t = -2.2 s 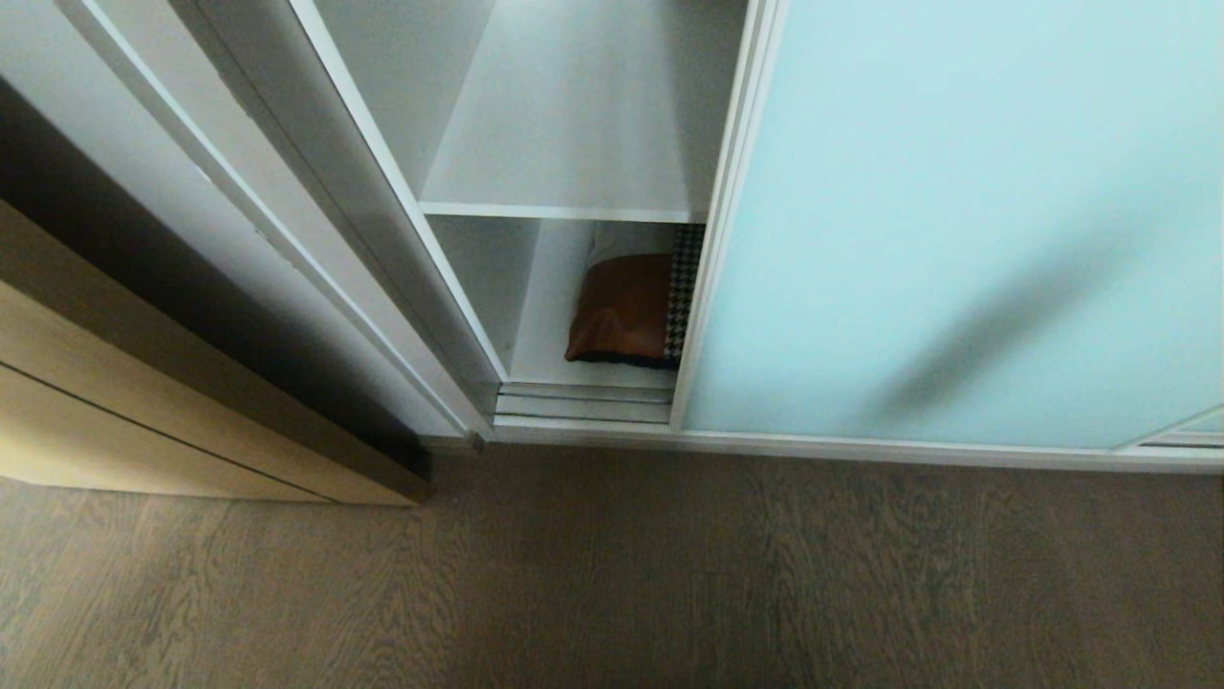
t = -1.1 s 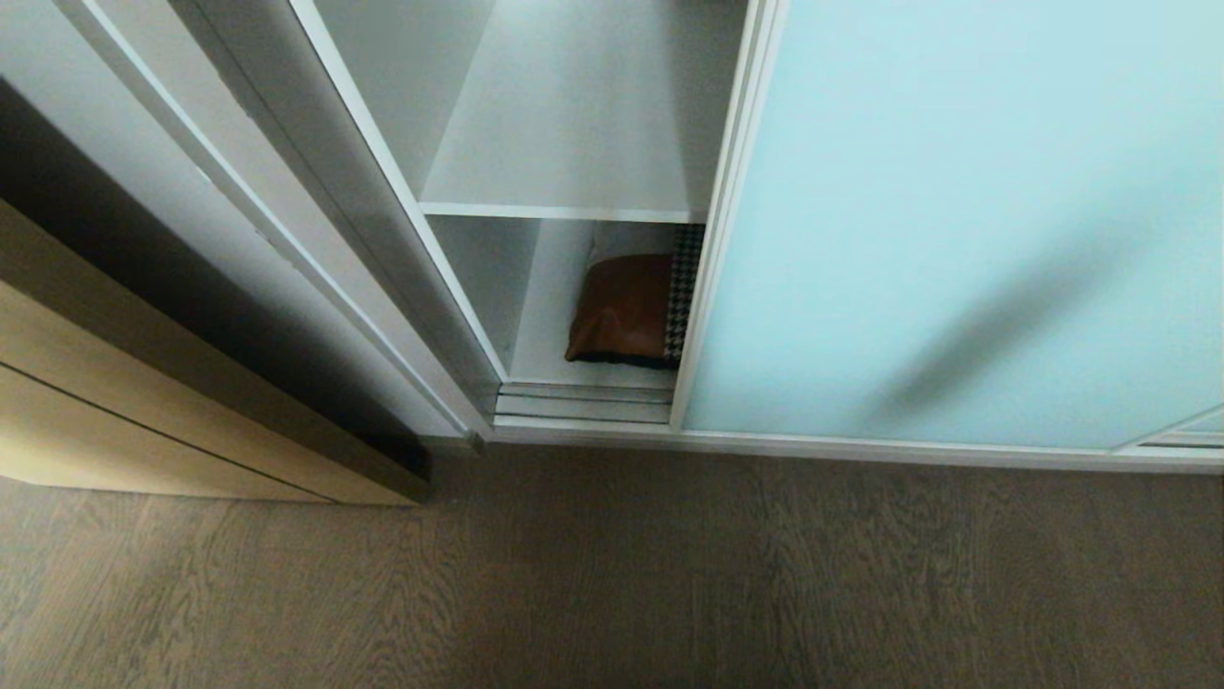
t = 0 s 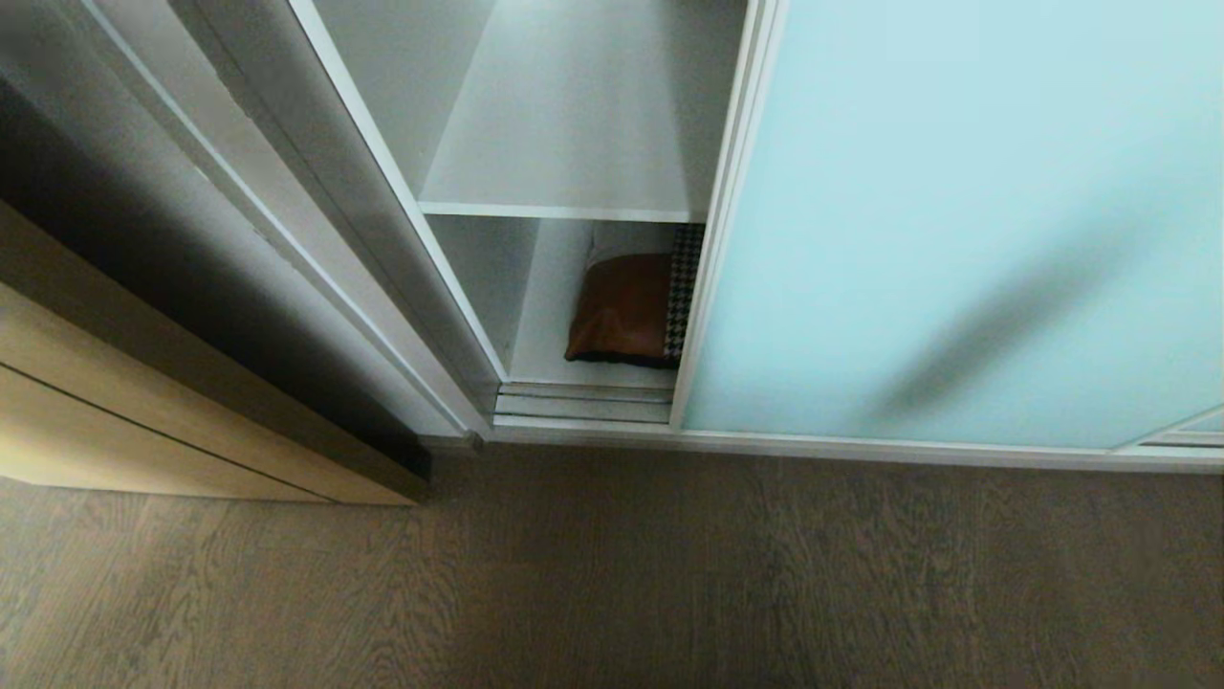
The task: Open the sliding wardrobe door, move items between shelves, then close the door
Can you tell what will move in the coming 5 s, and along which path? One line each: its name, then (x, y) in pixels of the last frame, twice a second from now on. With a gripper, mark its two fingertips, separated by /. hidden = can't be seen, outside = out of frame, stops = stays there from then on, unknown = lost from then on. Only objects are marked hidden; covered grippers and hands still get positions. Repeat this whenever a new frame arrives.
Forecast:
light blue sliding wardrobe door: (970, 224) (970, 224) (970, 224) (970, 224) (970, 224) (970, 224) (970, 224) (968, 224) (966, 224) (932, 217) (862, 208)
robot's left gripper: outside (404, 157)/(405, 157) (623, 220)/(625, 220) (700, 177)/(701, 177) (762, 185)/(764, 184) (767, 187)/(769, 186) (775, 199)/(777, 199) (768, 205)/(769, 205) (719, 197)/(721, 197) (639, 167)/(640, 166) (522, 122)/(524, 122)

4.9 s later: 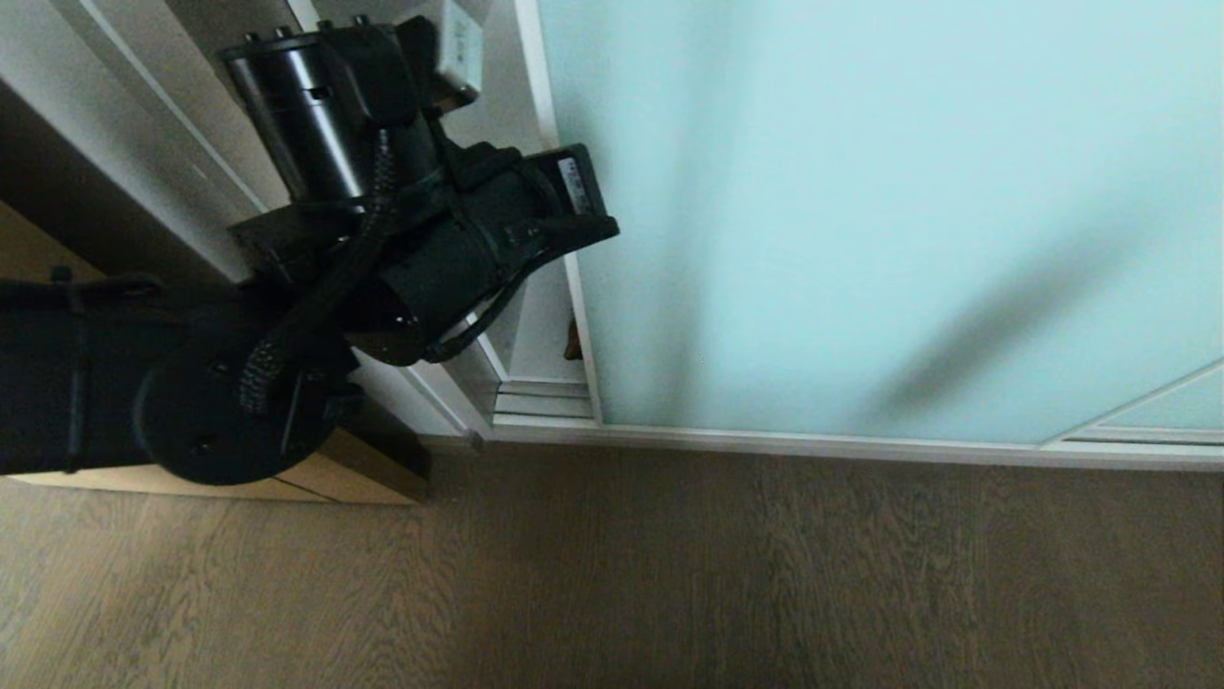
light blue sliding wardrobe door: (882, 211) (809, 202) (757, 197) stops
robot's left gripper: (551, 142)/(553, 142) (475, 74)/(477, 73) (484, 106)/(485, 105) (453, 115)/(455, 114) (420, 59)/(422, 58) (340, 66)/(342, 65) (121, 164)/(123, 164) outside outside outside outside

